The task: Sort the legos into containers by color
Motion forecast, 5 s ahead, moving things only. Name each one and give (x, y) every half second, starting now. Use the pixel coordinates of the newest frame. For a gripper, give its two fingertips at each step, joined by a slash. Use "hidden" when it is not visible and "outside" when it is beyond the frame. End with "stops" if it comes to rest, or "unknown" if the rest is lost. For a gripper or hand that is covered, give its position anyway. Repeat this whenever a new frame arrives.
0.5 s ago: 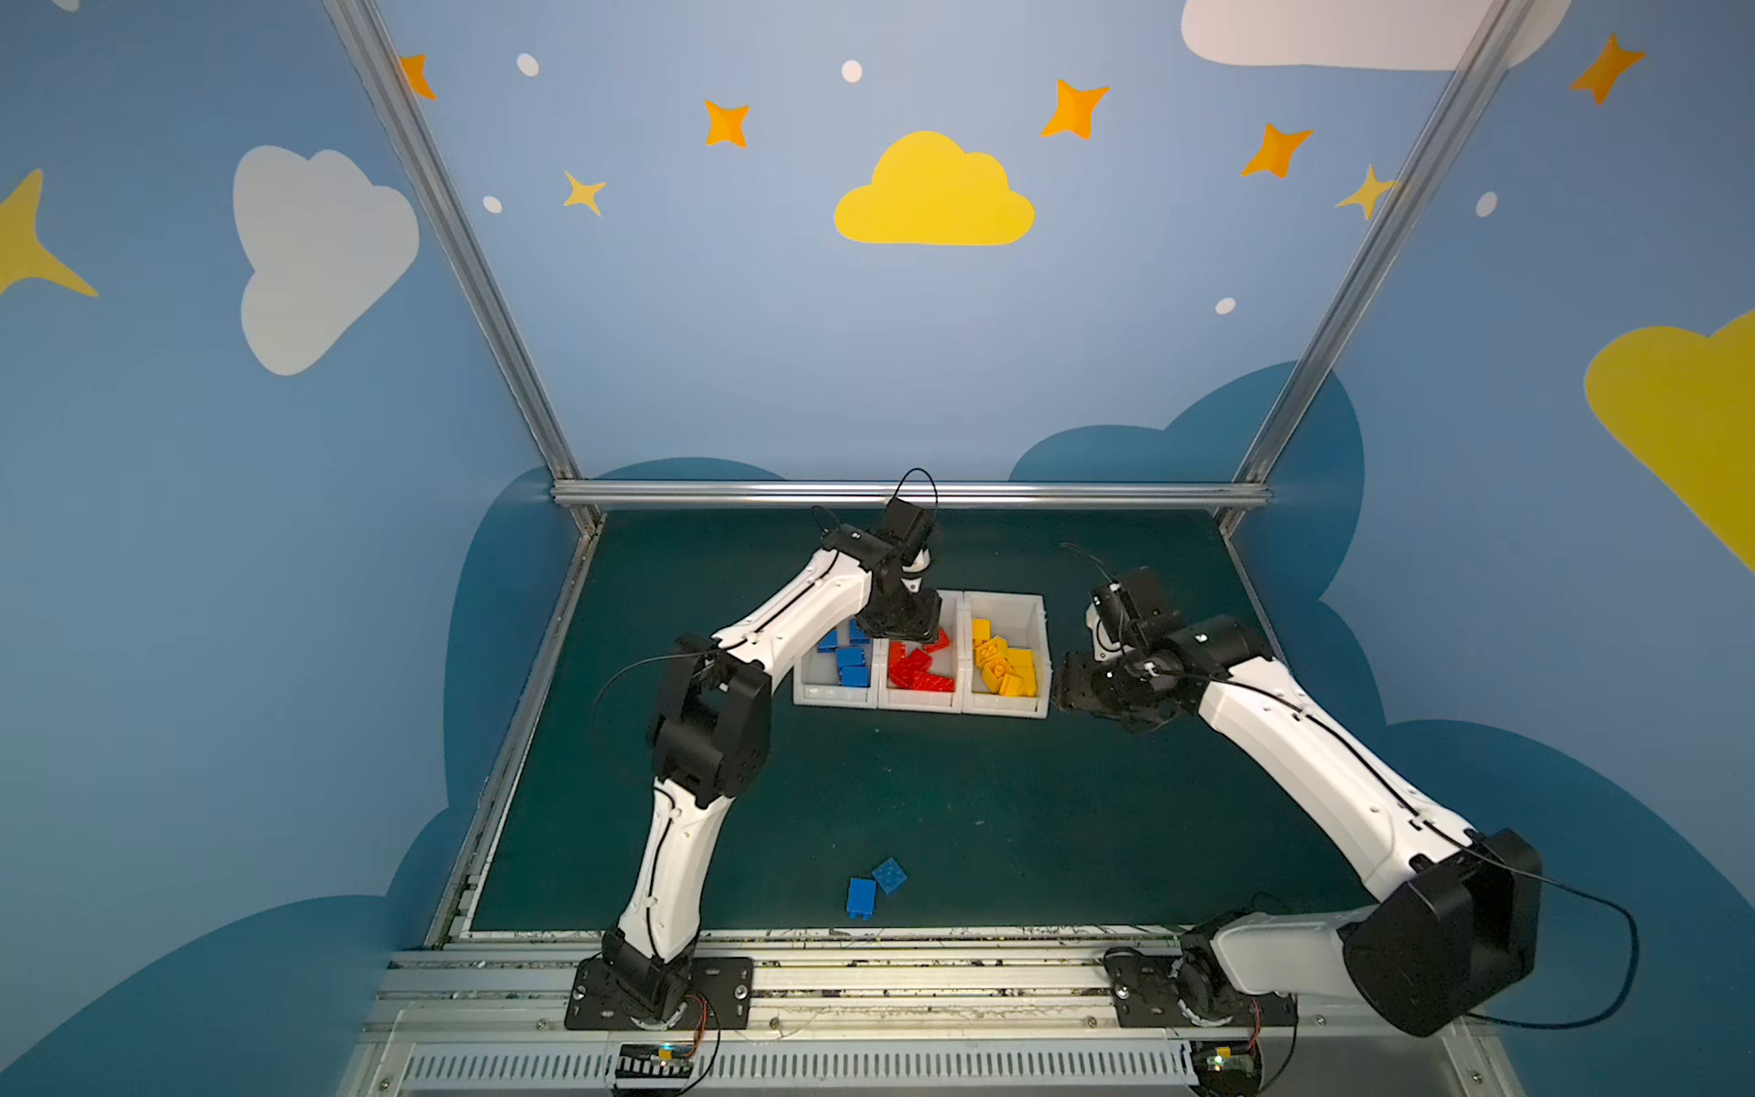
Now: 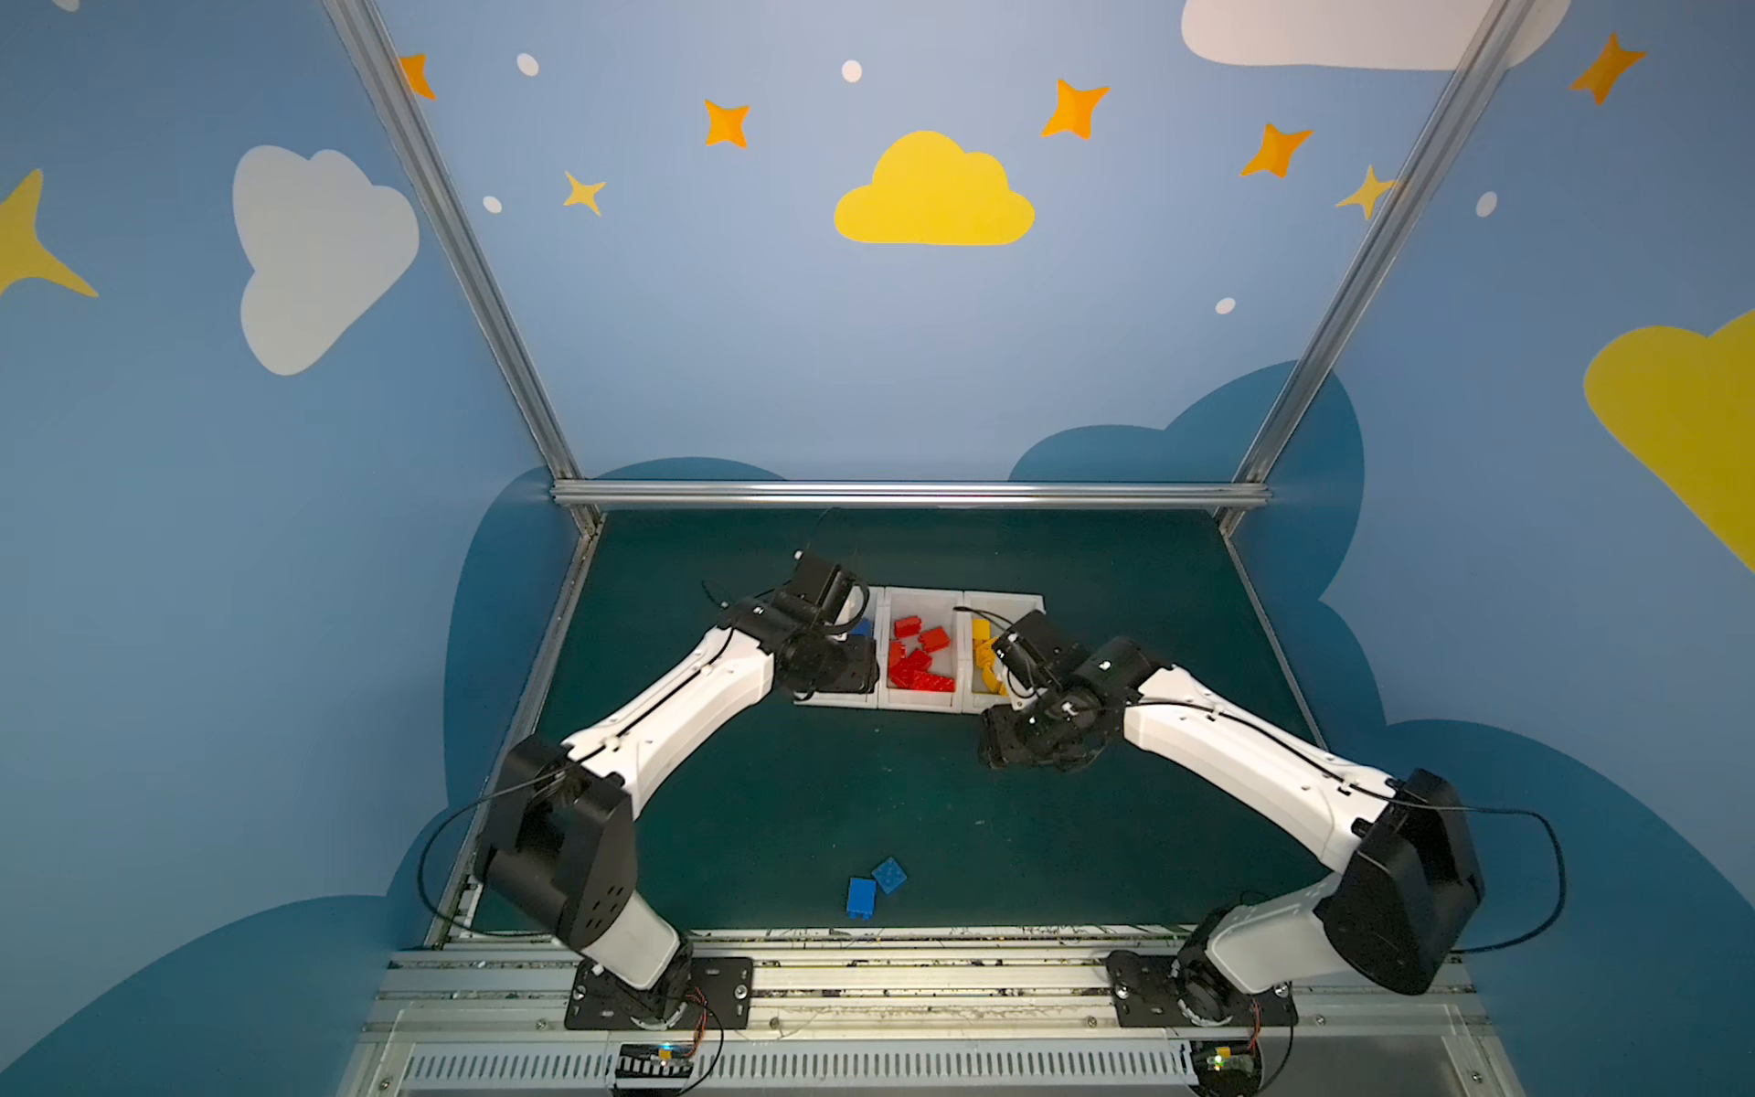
small blue lego brick: (888, 875) hidden hidden hidden hidden hidden hidden hidden hidden (827, 675) (824, 675)
left gripper: (847, 688)/(869, 677) (809, 724)/(828, 709) (771, 760)/(787, 740) (765, 760)/(784, 741) (763, 762)/(782, 743) (762, 772)/(782, 753) (755, 784)/(774, 764) (751, 799)/(771, 780) (753, 801)/(772, 782) stops
right gripper: (995, 762)/(990, 732) (952, 827)/(936, 798) (908, 891)/(883, 864) (899, 888)/(872, 867) (895, 886)/(874, 867) (894, 881)/(875, 862) (902, 829)/(882, 810) (860, 716)/(840, 698) (853, 663)/(831, 649) (863, 671)/(838, 653) (932, 709)/(915, 684)

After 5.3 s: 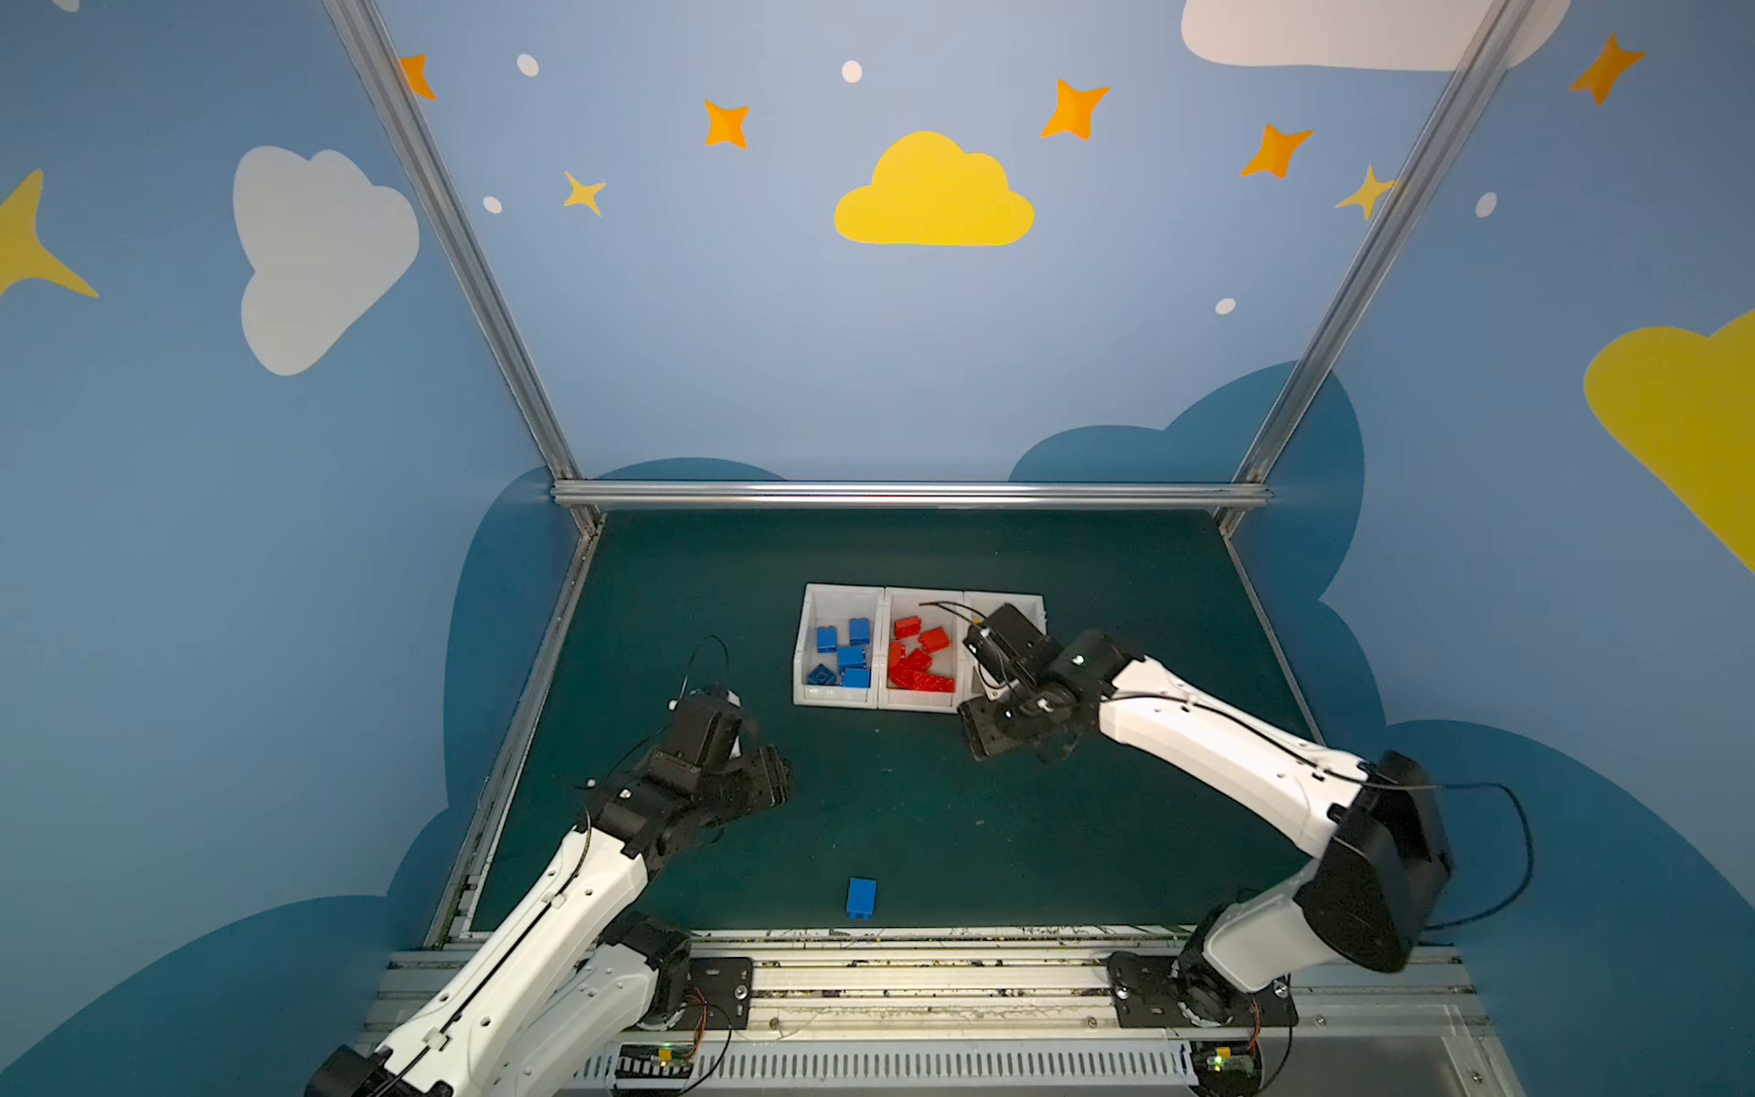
rectangular blue lego brick: (861, 897) (861, 897) (861, 897) (861, 897) (861, 897) (861, 897) hidden (850, 639) stops
left gripper: (768, 804)/(787, 784) (811, 857)/(830, 836) (840, 893)/(867, 880) (845, 900)/(881, 901) (846, 898)/(876, 901) (842, 814)/(868, 814) (831, 678)/(856, 675) (823, 617)/(853, 614) (776, 639)/(790, 618) (745, 674)/(750, 643) (732, 724)/(735, 694)
right gripper: (979, 754)/(968, 724) (996, 775)/(990, 745) (1005, 788)/(1003, 758) (1009, 793)/(1005, 763) (1020, 799)/(1014, 769) (1024, 801)/(1019, 771) (1027, 800)/(1020, 769) (1031, 795)/(1026, 765) (1086, 749)/(1088, 717) (1121, 722)/(1127, 691) (1133, 719)/(1138, 691)

